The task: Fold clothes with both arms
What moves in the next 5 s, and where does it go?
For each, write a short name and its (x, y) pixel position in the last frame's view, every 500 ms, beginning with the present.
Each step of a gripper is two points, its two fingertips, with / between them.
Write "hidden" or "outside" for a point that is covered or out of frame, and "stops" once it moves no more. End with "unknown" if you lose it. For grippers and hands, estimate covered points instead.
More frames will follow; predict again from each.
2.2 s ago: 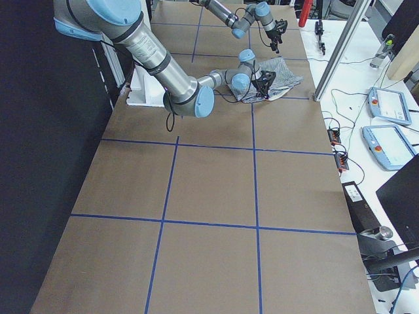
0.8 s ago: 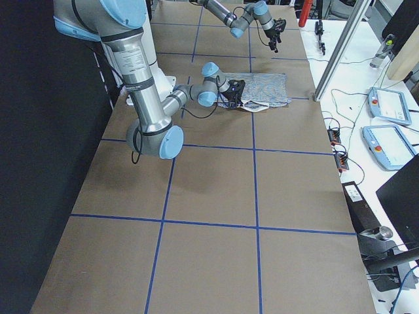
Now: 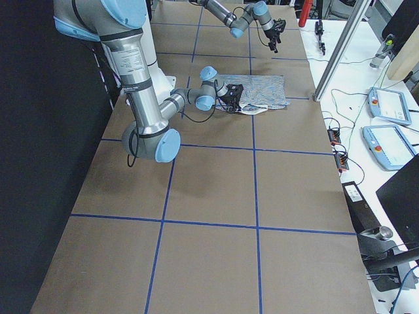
robot's right gripper: (240, 110)/(240, 111) (238, 103)/(237, 109) (227, 95)/(228, 106) (216, 97)/(219, 104) (215, 101)/(217, 103) (212, 99)/(214, 101) (212, 100)/(213, 102) (214, 102)/(216, 103) (216, 107)/(216, 107) (213, 112)/(213, 112) (216, 104)/(220, 111)

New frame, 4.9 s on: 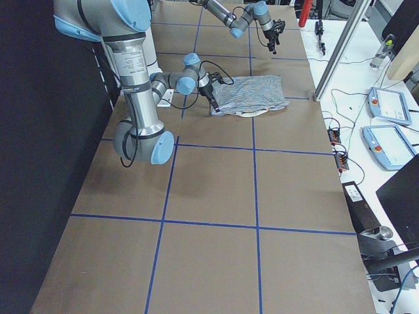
robot's left gripper: (278, 47)/(275, 55) (278, 47)/(275, 55) (278, 47)/(275, 55) (278, 47)/(275, 55) (278, 47)/(274, 56) (277, 47)/(274, 56) (276, 49)/(273, 57) (263, 51)/(260, 56) (236, 60)/(235, 62) (220, 74)/(221, 76) (217, 77)/(217, 79)
robot's right gripper: (214, 105)/(219, 112) (223, 103)/(227, 109) (223, 106)/(224, 108) (222, 106)/(223, 107) (222, 108)/(222, 108) (219, 112)/(219, 112) (221, 103)/(225, 109) (227, 97)/(231, 109) (226, 101)/(227, 116) stops

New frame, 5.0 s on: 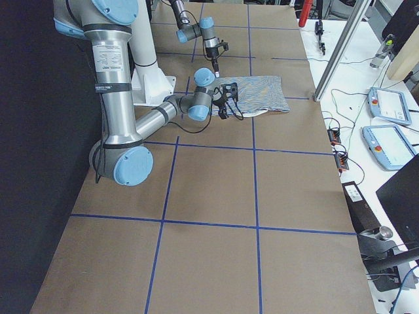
robot's left gripper: (217, 77)/(218, 79) (213, 79)/(214, 81) (211, 80)/(211, 82) stops
robot's right gripper: (227, 102)/(228, 117) (227, 102)/(227, 117) (227, 102)/(227, 117) (227, 102)/(227, 117) (227, 102)/(226, 117) (225, 96)/(220, 108) (218, 96)/(211, 103) (219, 98)/(212, 104) (222, 102)/(215, 108) stops

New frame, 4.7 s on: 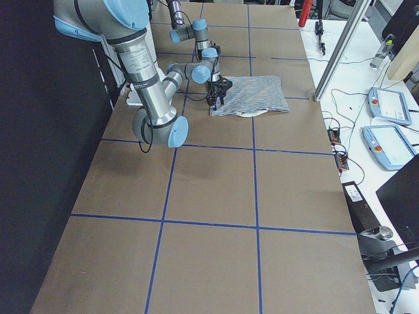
striped shirt: (248, 96) (248, 96) (249, 96) (244, 95) (234, 93) (225, 91) (224, 91) (227, 93) (229, 93) stops
robot's left gripper: (209, 81)/(209, 81) (208, 81)/(208, 81) (208, 81)/(208, 81) (208, 81)/(208, 81) (206, 75)/(206, 75) (197, 56)/(197, 56) (197, 54)/(197, 54) (211, 58)/(211, 58) (228, 64)/(228, 64) (235, 68)/(235, 68) (237, 71)/(237, 71)
robot's right gripper: (222, 105)/(215, 110) (221, 106)/(215, 110) (220, 107)/(215, 110) (218, 108)/(217, 108) (216, 102)/(216, 102) (202, 85)/(202, 85) (200, 83)/(200, 84) (216, 88)/(215, 88) (225, 92)/(225, 93) (234, 95)/(234, 95) (241, 97)/(241, 97)

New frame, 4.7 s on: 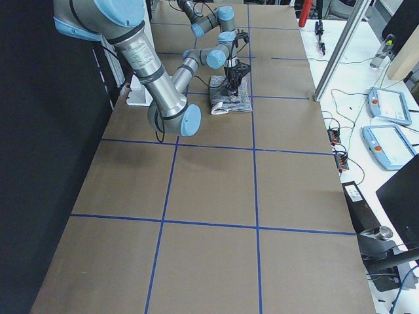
robot's left gripper: (236, 69)/(236, 69) (237, 71)/(237, 71) (242, 65)/(242, 68) (246, 58)/(245, 64) (246, 57)/(245, 64) (246, 57)/(245, 64) (246, 57)/(245, 64) (241, 63)/(241, 70) (231, 74)/(231, 81) (237, 76)/(237, 84) (259, 66)/(260, 75)
robot's right gripper: (237, 96)/(237, 96) (242, 98)/(242, 98) (245, 93)/(242, 98) (232, 87)/(229, 96) (227, 94)/(227, 102) (238, 99)/(237, 106) (264, 104)/(265, 111) (277, 99)/(278, 108) stops

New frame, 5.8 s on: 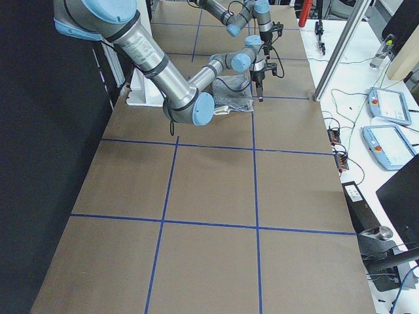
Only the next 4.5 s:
robot's left gripper: (270, 52)/(268, 60) (270, 52)/(268, 60) (271, 52)/(268, 60) (270, 51)/(268, 59) (266, 46)/(263, 53) (267, 14)/(261, 22) outside outside outside outside
robot's right gripper: (260, 93)/(261, 102) (245, 96)/(246, 102) (246, 105)/(248, 110) (266, 115)/(269, 121) (280, 115)/(285, 126) (284, 142)/(294, 156) (254, 194)/(262, 215) (223, 217)/(225, 240) (217, 218)/(219, 241) (214, 219)/(216, 243)

